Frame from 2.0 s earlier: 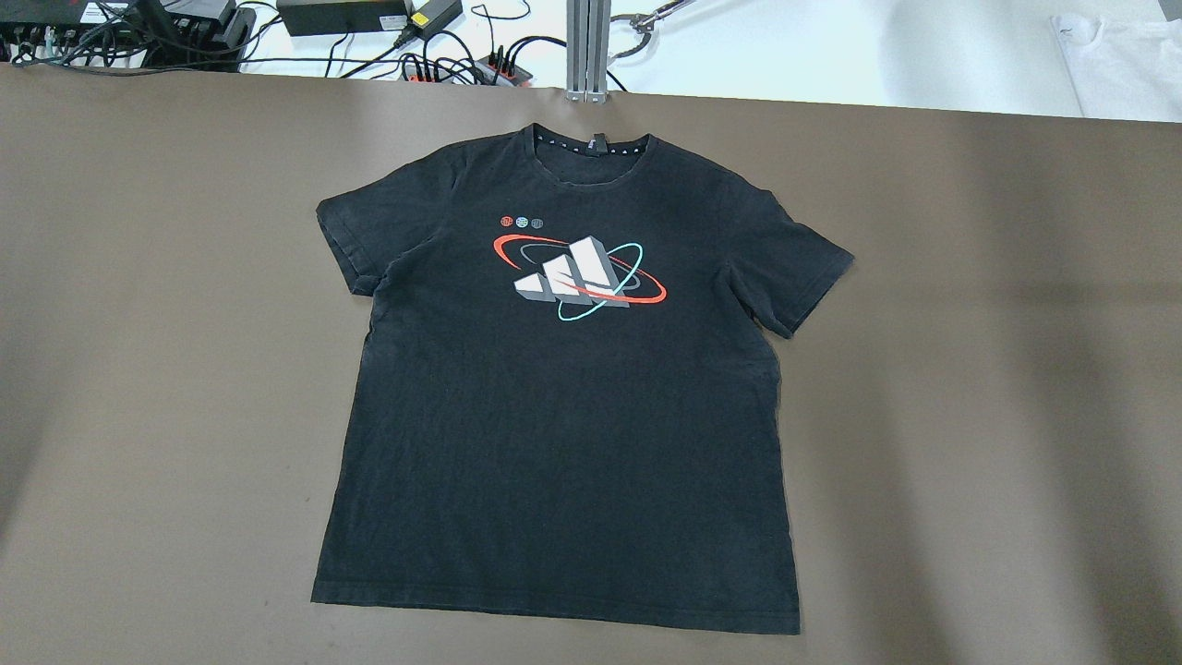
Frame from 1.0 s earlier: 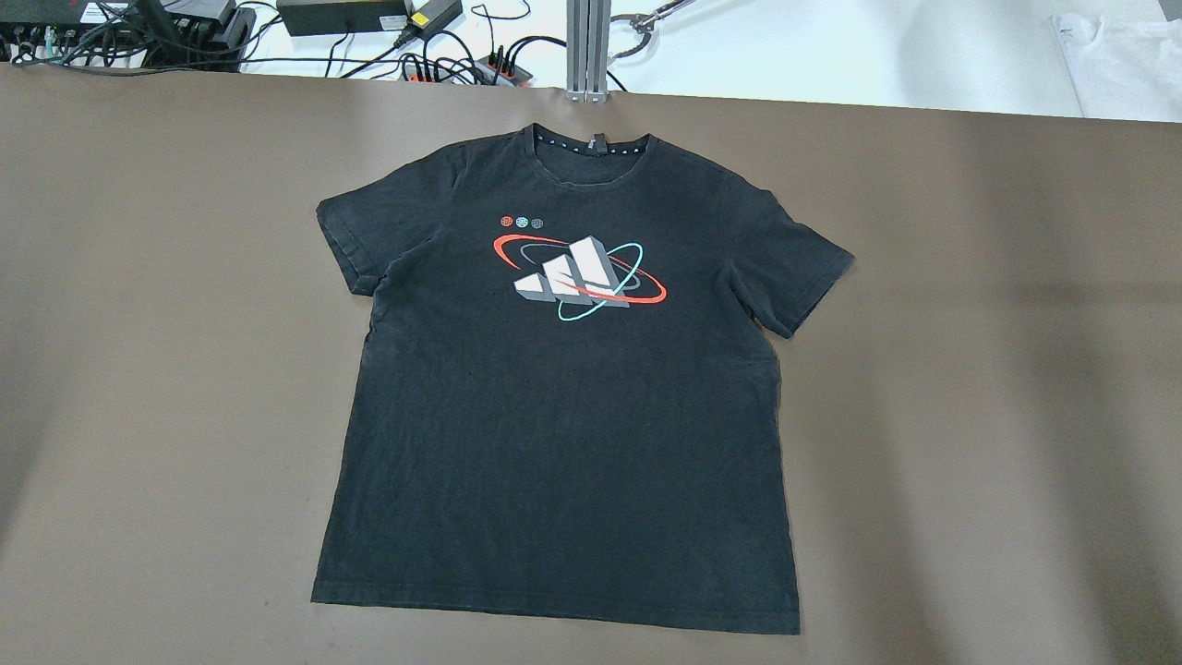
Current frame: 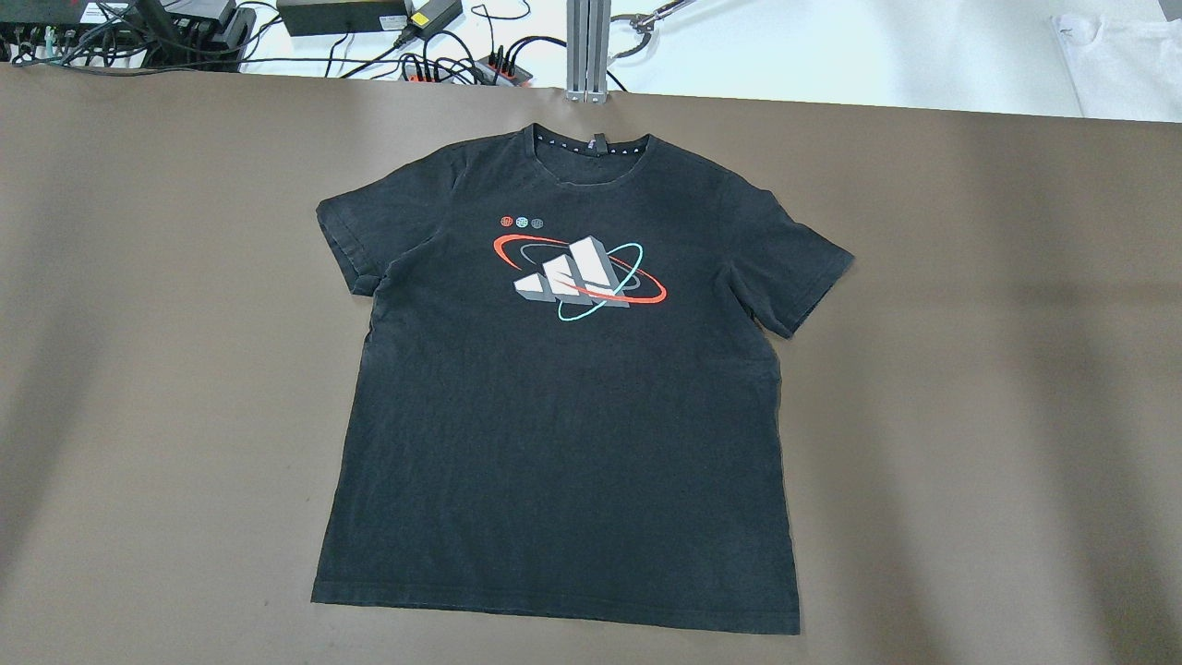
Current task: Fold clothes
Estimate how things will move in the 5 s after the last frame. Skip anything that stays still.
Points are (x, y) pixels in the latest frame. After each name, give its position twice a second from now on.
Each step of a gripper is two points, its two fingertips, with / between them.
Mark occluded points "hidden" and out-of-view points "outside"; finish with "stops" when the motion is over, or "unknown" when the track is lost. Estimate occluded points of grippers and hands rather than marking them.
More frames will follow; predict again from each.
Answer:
robot's left gripper: outside outside outside (130, 129)/(185, 161) (266, 184)/(315, 208) (295, 195)/(339, 215) (316, 207)/(342, 219) (331, 209)/(332, 209) (361, 184)/(361, 185) (458, 197)/(458, 197) (533, 233)/(534, 233)
robot's right gripper: outside outside (1165, 228)/outside (984, 241)/(1055, 220) (937, 254)/(1005, 235) (930, 260)/(997, 240) (928, 261)/(994, 241) (928, 262)/(994, 242) (928, 261)/(994, 242) (923, 265)/(988, 246) (919, 268)/(984, 249)

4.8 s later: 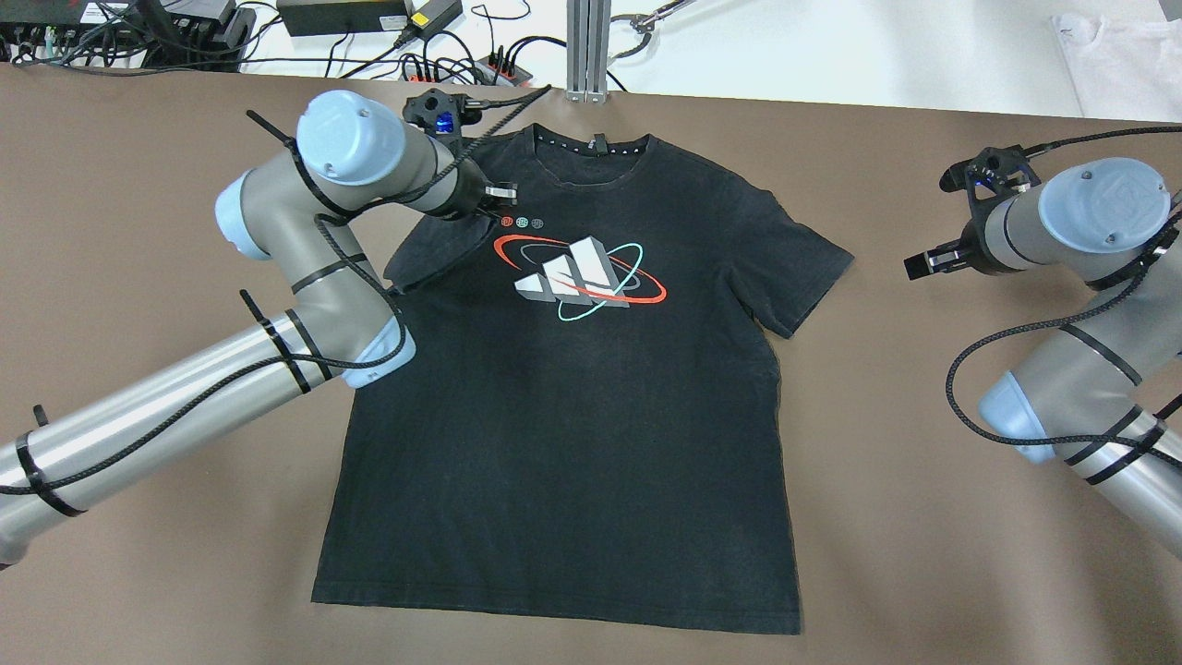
robot's left gripper: (520, 222)/(520, 222) (537, 243)/(540, 243) (523, 240)/(573, 238) (525, 253)/(586, 251) (526, 256)/(587, 254) (525, 256)/(585, 255) (524, 256)/(585, 256) (524, 256)/(585, 255) (523, 256)/(584, 255) (521, 249)/(582, 249) (484, 230)/(544, 232)
robot's right gripper: (921, 267)/(986, 248) (916, 271)/(980, 252) (898, 264)/(960, 249) (872, 254)/(927, 247) (858, 258)/(906, 255) (838, 247)/(882, 246) (833, 246)/(872, 246) (834, 252)/(859, 252) (836, 252)/(849, 252) (827, 238)/(828, 238) (747, 213)/(748, 213)

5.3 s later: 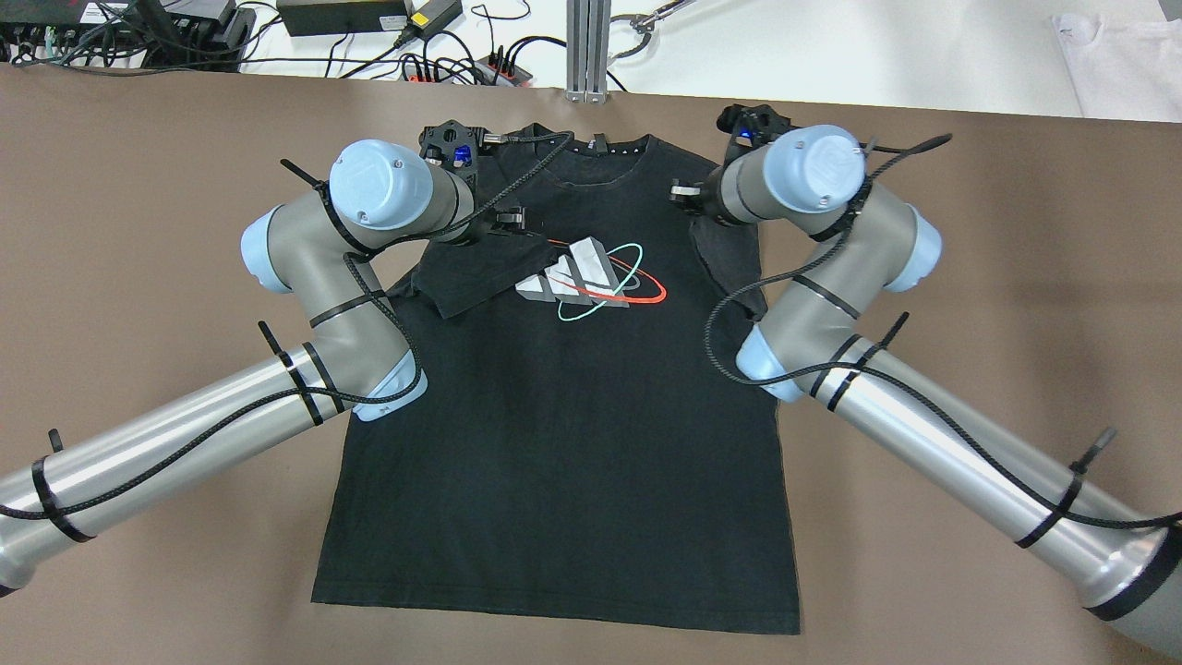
robot's left gripper: (467, 225)/(526, 228) (460, 224)/(519, 227) (467, 220)/(526, 222) (427, 283)/(487, 278) (372, 403)/(432, 389) (305, 532)/(364, 516) (279, 592)/(338, 579) (292, 595)/(336, 586) (308, 600)/(332, 596) (312, 600)/(333, 596) (324, 597)/(326, 597)
robot's right gripper: (672, 208)/(673, 208) (635, 218)/(638, 219) (601, 217)/(648, 225) (588, 285)/(649, 297) (659, 421)/(723, 440) (713, 524)/(772, 548) (760, 568)/(815, 591) stops

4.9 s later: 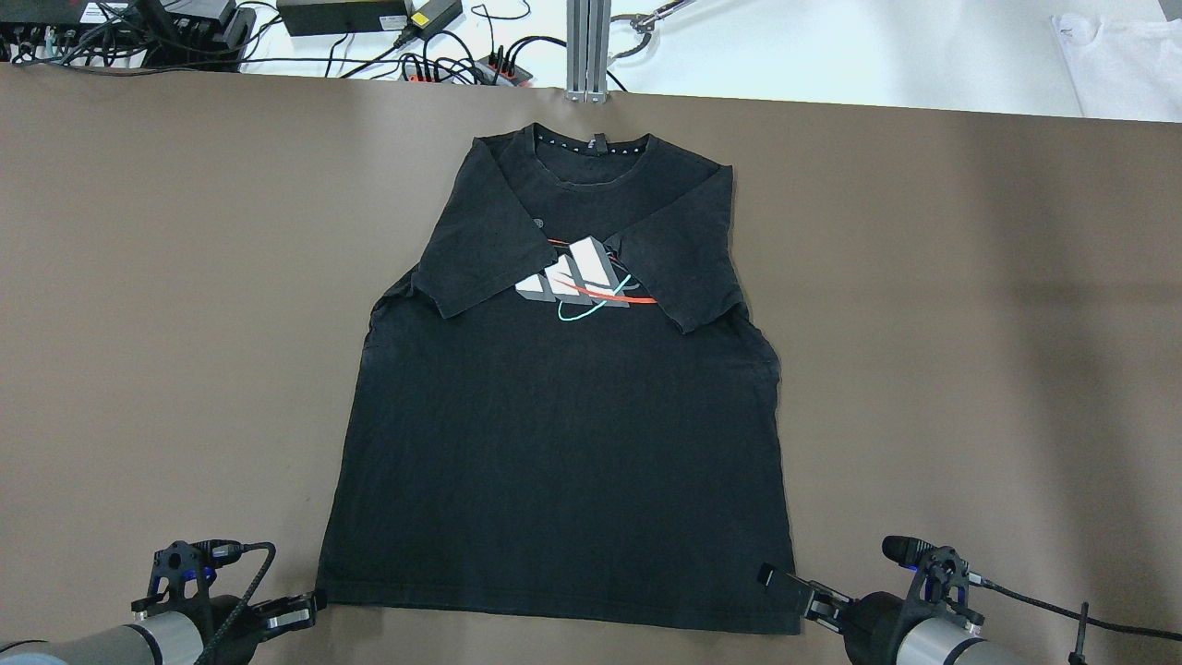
black T-shirt: (569, 399) (569, 399) (569, 399) (569, 399) (569, 399) (569, 399) (569, 399) (571, 391) (573, 381) (574, 347) (571, 385)
robot's left gripper: (324, 597)/(326, 597) (325, 597)/(326, 597) (329, 598)/(330, 598) (332, 598)/(333, 598) (332, 598)/(334, 598) (332, 598)/(334, 597) (332, 598)/(334, 597) (337, 584)/(338, 584) (331, 482)/(333, 482) (312, 356)/(314, 356) (284, 492)/(286, 492)
robot's right gripper: (764, 570)/(820, 593) (768, 571)/(823, 594) (787, 599)/(839, 618) (789, 621)/(825, 635) (781, 628)/(799, 636) (785, 626)/(803, 633) (791, 627)/(798, 630) (788, 616)/(789, 617) (810, 531)/(812, 531) (827, 450)/(828, 451) (830, 573)/(832, 573)

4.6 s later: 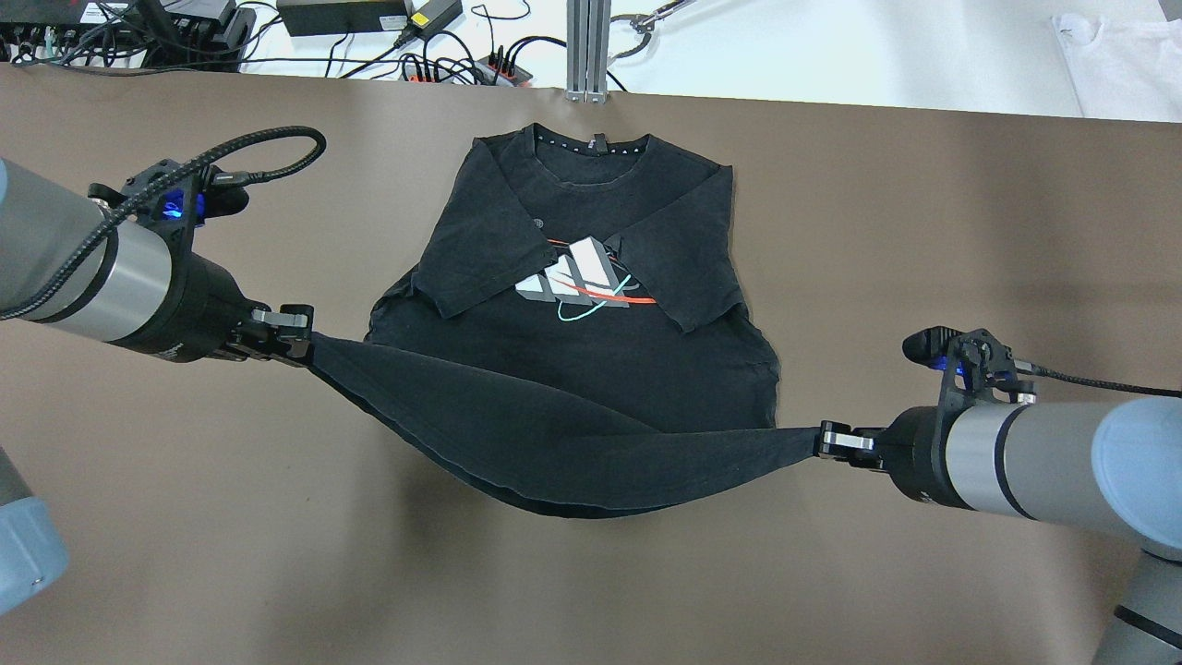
black T-shirt: (574, 342) (570, 393) (565, 444) (561, 486) (554, 449) (551, 424) (552, 414) (550, 408) (549, 402) stops
robot's left gripper: (309, 356)/(311, 356) (275, 531)/(277, 531) outside (302, 522)/(304, 522) (317, 353)/(319, 353) (345, 280)/(347, 280) (371, 257)/(372, 257) (372, 263)/(373, 263) (362, 248)/(363, 248) (335, 242)/(380, 245) (266, 311)/(325, 322)
robot's right gripper: (820, 446)/(821, 446) (837, 611)/(839, 611) outside (833, 649)/(834, 649) (801, 483)/(802, 483) (815, 401)/(816, 401) (796, 369)/(797, 369) (793, 365)/(794, 366) (808, 342)/(816, 343) (788, 335)/(834, 335) (760, 343)/(828, 343)

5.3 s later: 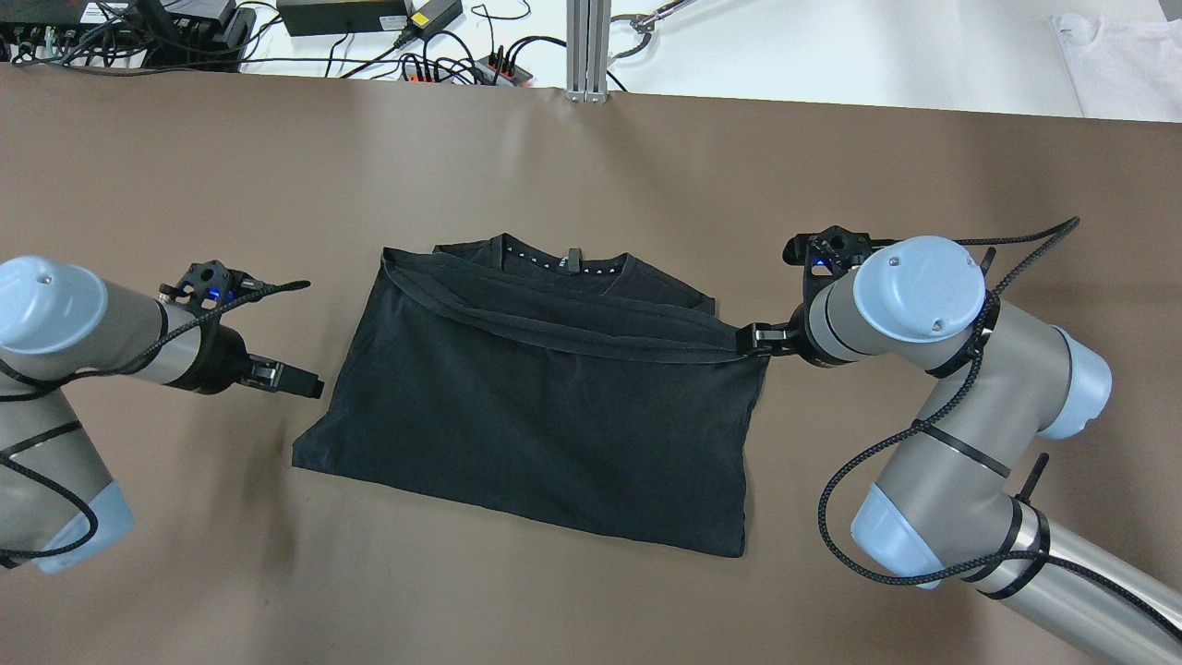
black T-shirt: (549, 395) (549, 395) (549, 395) (548, 393) (546, 388) (541, 364) (543, 330) (552, 312) stops
robot's left gripper: (266, 377)/(321, 389) (304, 436)/(352, 448) (315, 443)/(346, 451) (318, 445)/(337, 450) (325, 434)/(327, 434) (319, 329)/(321, 329) (383, 201)/(385, 201) (441, 149)/(443, 149) (398, 101)/(433, 108) (352, 115)/(407, 127) (355, 125)/(409, 136)
robot's right gripper: (755, 349)/(822, 349) (755, 349)/(823, 348) (755, 349)/(822, 349) (754, 350)/(822, 349) (752, 352)/(820, 351) (752, 353)/(820, 352) (753, 354)/(820, 353) (753, 354)/(820, 353) (744, 352)/(811, 351) (696, 352)/(760, 370) (651, 350)/(703, 377)

